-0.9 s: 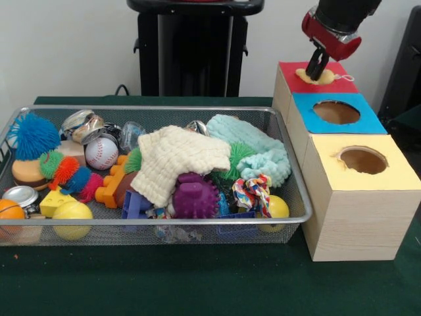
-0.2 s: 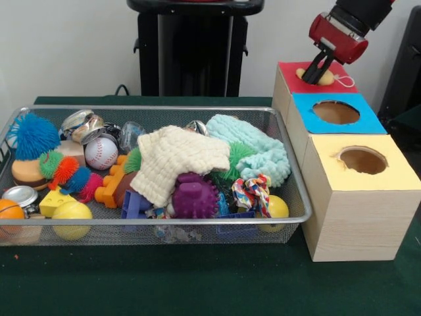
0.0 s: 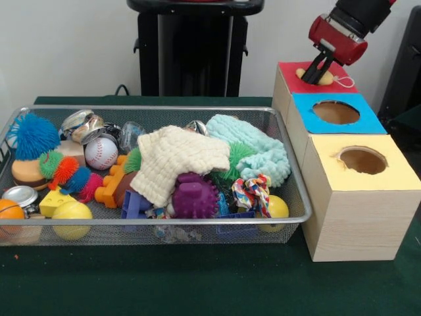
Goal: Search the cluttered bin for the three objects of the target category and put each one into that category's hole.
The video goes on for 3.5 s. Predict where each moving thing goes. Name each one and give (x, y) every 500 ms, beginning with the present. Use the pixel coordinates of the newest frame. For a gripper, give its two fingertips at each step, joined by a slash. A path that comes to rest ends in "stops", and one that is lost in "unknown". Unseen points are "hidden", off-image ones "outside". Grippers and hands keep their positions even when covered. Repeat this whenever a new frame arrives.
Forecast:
gripper: (307, 82)/(307, 82) (306, 85)/(306, 85) (303, 89)/(303, 89) (311, 72)/(311, 72) (319, 39)/(319, 39) (253, 37)/(253, 37) (198, 58)/(198, 58) (198, 70)/(198, 70)

